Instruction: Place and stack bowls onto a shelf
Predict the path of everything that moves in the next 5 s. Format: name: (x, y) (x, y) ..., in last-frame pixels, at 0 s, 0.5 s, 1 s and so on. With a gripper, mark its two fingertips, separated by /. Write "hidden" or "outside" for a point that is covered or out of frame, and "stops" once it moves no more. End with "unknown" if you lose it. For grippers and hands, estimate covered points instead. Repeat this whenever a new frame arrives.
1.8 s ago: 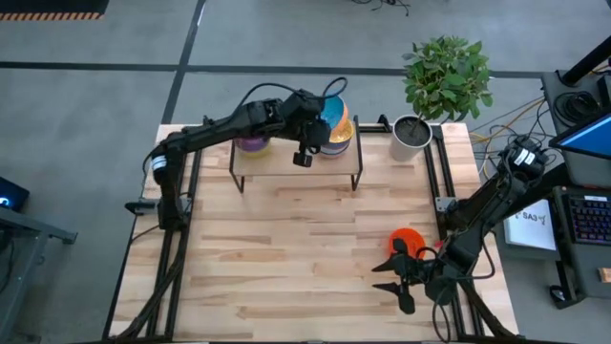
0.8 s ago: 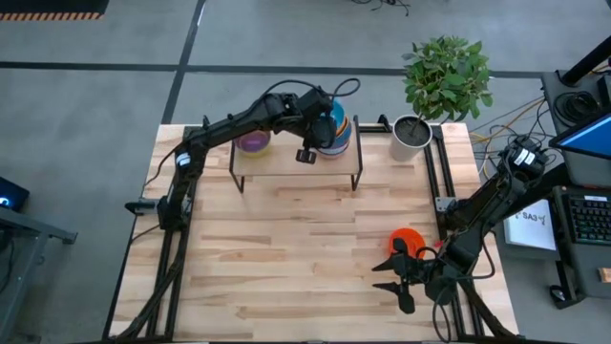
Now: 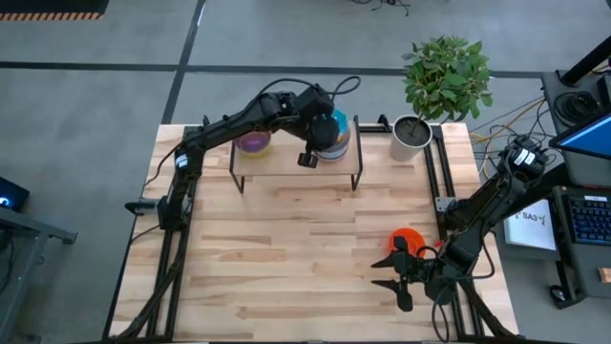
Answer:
red-orange bowl: (406, 246) (406, 246) (406, 246) (406, 246) hidden (404, 245) (386, 246) (340, 279) (331, 278) (326, 274) (321, 263)
robot's left gripper: (332, 141)/(331, 146) (333, 141)/(332, 143) (330, 140)/(329, 147) (320, 140)/(319, 151) (311, 181)/(308, 190) (299, 201)/(298, 211) (299, 232)/(296, 242) (314, 256)/(308, 270) (323, 276)/(317, 287) (319, 282)/(319, 282) (316, 278)/(316, 278)
robot's right gripper: (372, 282)/(372, 269) (372, 282)/(372, 269) (372, 282)/(372, 269) (363, 265)/(365, 254) (378, 257)/(385, 249) (386, 252)/(394, 245) (376, 261)/(376, 261) (348, 300)/(348, 300) (343, 289)/(343, 289) (340, 284)/(338, 282) (345, 281)/(337, 271)

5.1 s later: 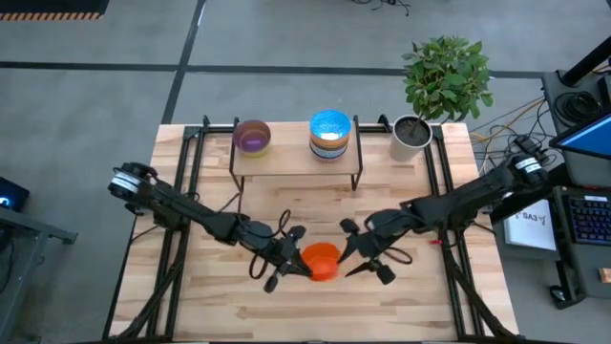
red-orange bowl: (320, 262) (254, 156) (243, 120) (251, 131) stops
robot's left gripper: (314, 275)/(314, 275) (265, 177)/(265, 177) (253, 131)/(253, 131) (260, 140)/(260, 140) (262, 138)/(264, 142) (266, 197)/(266, 202) (248, 206)/(247, 211) (242, 210)/(241, 214) (244, 210)/(243, 215) stops
robot's right gripper: (346, 277)/(339, 267) (362, 259)/(355, 247) (351, 262)/(346, 251) (349, 262)/(344, 251) (349, 262)/(344, 251) (348, 253)/(342, 242) (356, 227)/(352, 217) (376, 217)/(372, 206) (390, 217)/(387, 210) (400, 230)/(398, 227) (397, 233)/(395, 230)

